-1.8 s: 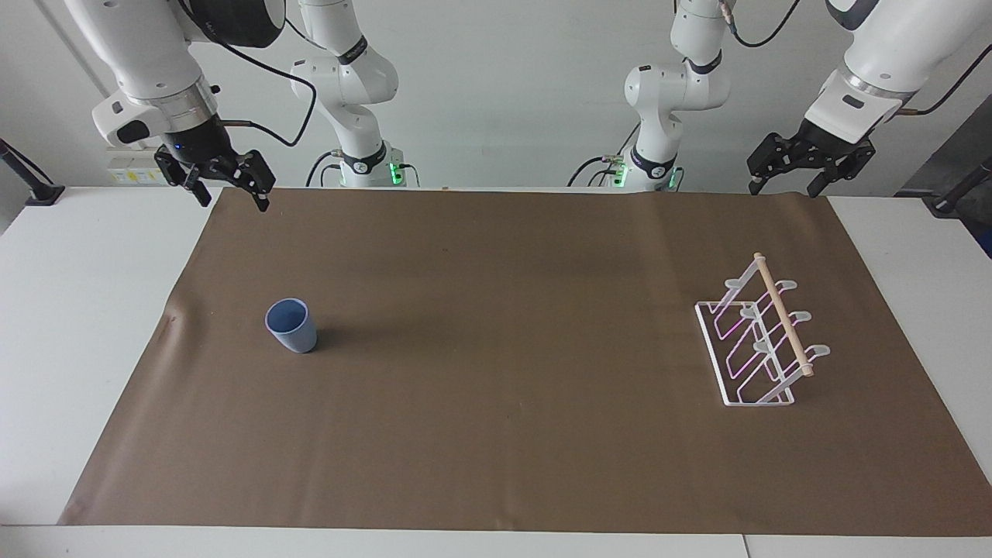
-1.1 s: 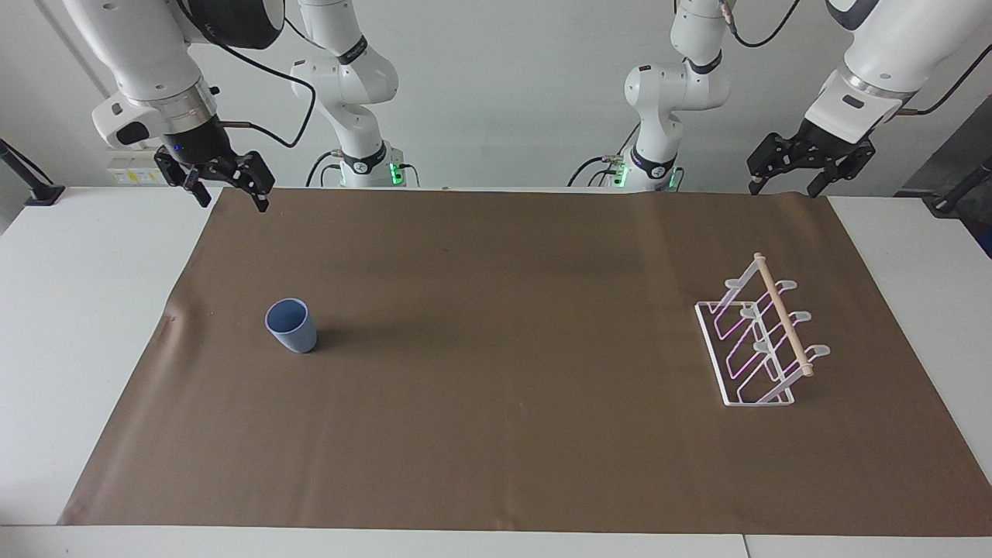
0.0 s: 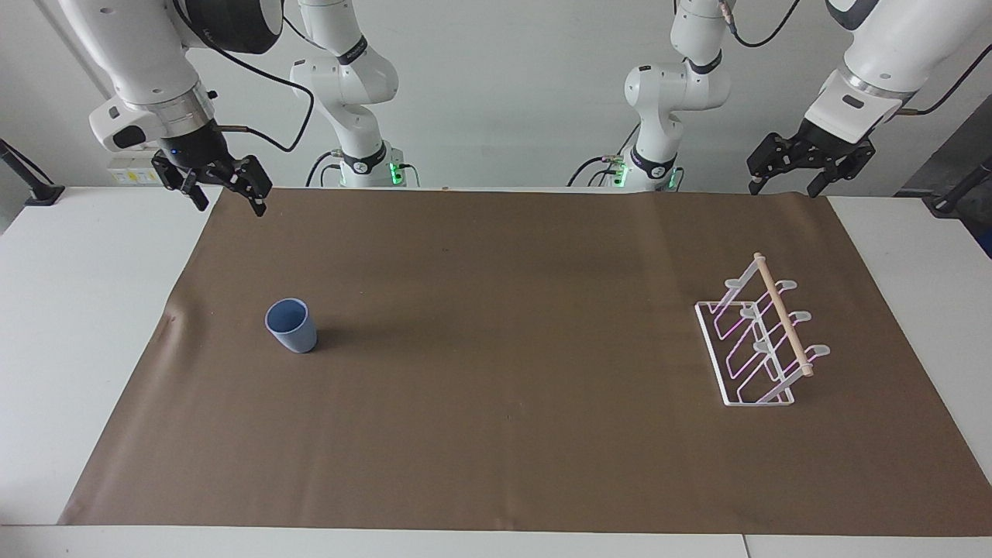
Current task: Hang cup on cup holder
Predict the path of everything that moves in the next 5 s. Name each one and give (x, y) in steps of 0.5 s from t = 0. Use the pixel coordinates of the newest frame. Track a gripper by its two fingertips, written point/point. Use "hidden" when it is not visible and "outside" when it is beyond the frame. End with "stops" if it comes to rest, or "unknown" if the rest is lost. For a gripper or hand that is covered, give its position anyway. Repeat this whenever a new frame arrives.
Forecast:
blue plastic cup: (291, 325) (291, 325) (291, 325) (291, 325) (291, 325) (291, 325) (293, 326) (296, 328) (331, 319) (370, 296) (418, 244)
robot's left gripper: (756, 191)/(811, 192) (756, 191)/(811, 192) (756, 191)/(811, 192) (756, 191)/(811, 192) (756, 191)/(811, 192) (749, 191)/(804, 193) (749, 191)/(804, 193) (747, 204)/(801, 206) (748, 203)/(802, 205) (745, 202)/(799, 204) (714, 201)/(754, 199)
robot's right gripper: (206, 208)/(259, 213) (199, 246)/(253, 248) (219, 312)/(270, 308) (233, 320)/(281, 316) (236, 322)/(284, 317) (248, 324)/(288, 321) (261, 327)/(279, 325) (272, 328)/(274, 327) (296, 327)/(298, 327) (348, 298)/(349, 297) (390, 257)/(391, 256)

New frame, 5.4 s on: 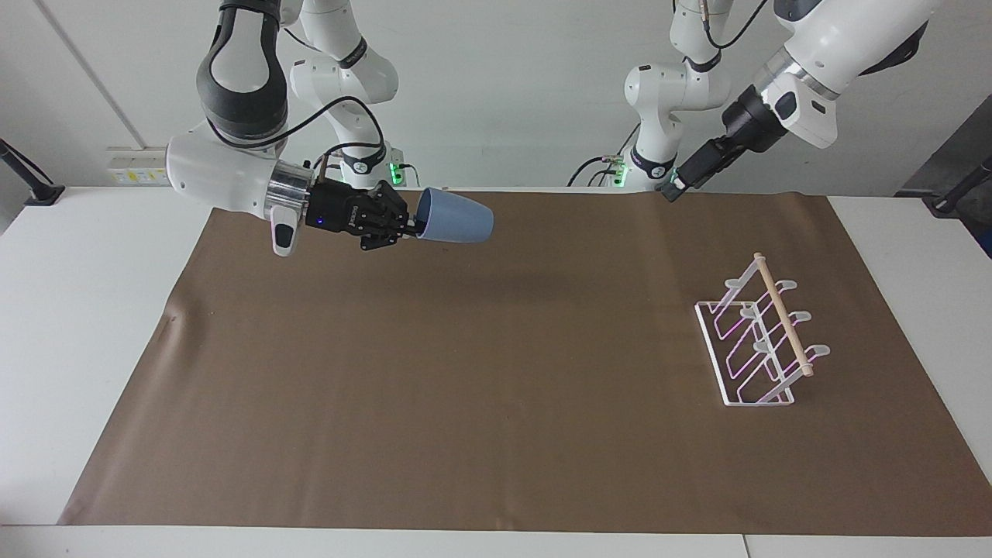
blue plastic cup: (454, 217) (495, 197) (532, 198) (537, 198) (536, 198) (536, 198) (535, 199) (535, 199) (537, 199) (545, 204) (564, 220)
robot's left gripper: (670, 197)/(693, 185) (626, 209)/(626, 177) (595, 205)/(584, 164) (590, 216)/(576, 169) (565, 228)/(553, 179) (558, 227)/(547, 179) (556, 224)/(546, 183) (556, 222)/(546, 184) (556, 220)/(547, 182) (563, 223)/(552, 185) (590, 239)/(576, 204)
robot's right gripper: (430, 232)/(430, 231) (474, 215)/(474, 214) (511, 217)/(511, 216) (514, 216)/(515, 215) (514, 216)/(515, 215) (514, 216)/(515, 215) (513, 218)/(513, 216) (513, 217)/(513, 215) (513, 216)/(513, 213) (511, 226)/(511, 202) (499, 230)/(498, 205)

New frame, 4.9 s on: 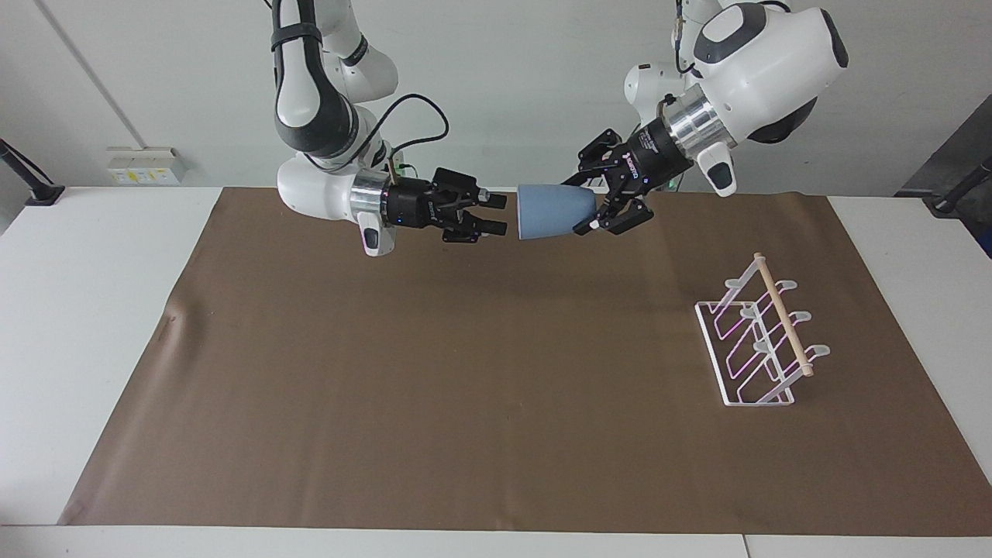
blue plastic cup: (555, 211) (587, 241) (624, 257) (661, 268) (702, 289) (757, 303) (770, 322) (769, 335) (772, 342) (765, 343) (761, 344)
robot's left gripper: (577, 229)/(564, 192) (613, 256)/(602, 224) (642, 268)/(639, 240) (675, 276)/(678, 250) (712, 294)/(715, 270) (770, 306)/(776, 282) (782, 326)/(792, 302) (779, 339)/(790, 315) (784, 348)/(793, 323) (777, 350)/(786, 325) (771, 349)/(780, 325)
robot's right gripper: (507, 228)/(506, 203) (462, 248)/(467, 215) (385, 274)/(406, 243) (318, 294)/(359, 278) (274, 287)/(324, 282) (243, 235)/(296, 236) (226, 194)/(276, 199) stops

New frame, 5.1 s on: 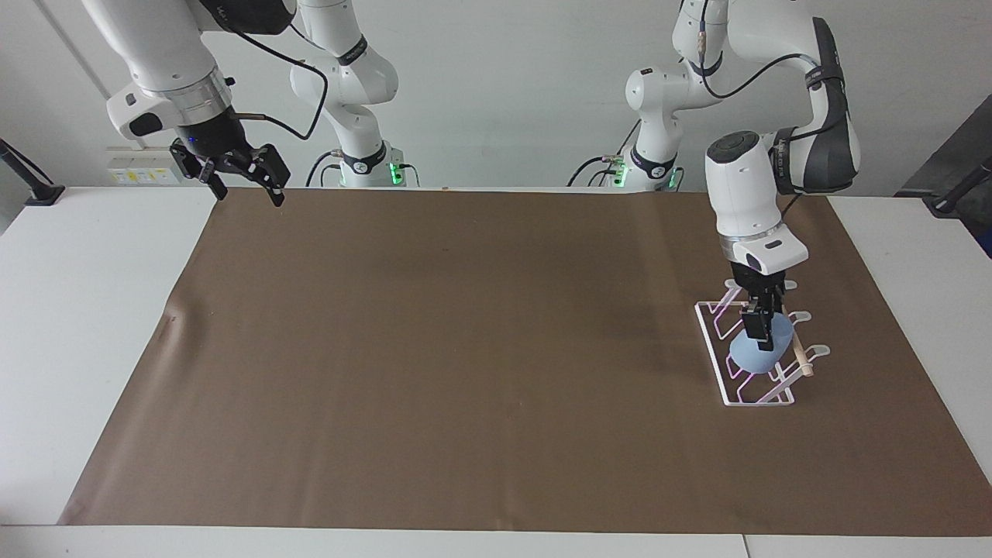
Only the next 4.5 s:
blue plastic cup: (761, 344) (761, 344) (746, 362) stops
robot's left gripper: (770, 349)/(780, 325) (772, 349)/(781, 324) (774, 348)/(783, 323) (778, 347)/(788, 318) (779, 336)/(792, 305) (780, 317)/(797, 287) (768, 286)/(813, 267) (770, 248)/(825, 243) (757, 219)/(814, 222) (754, 202)/(812, 208)

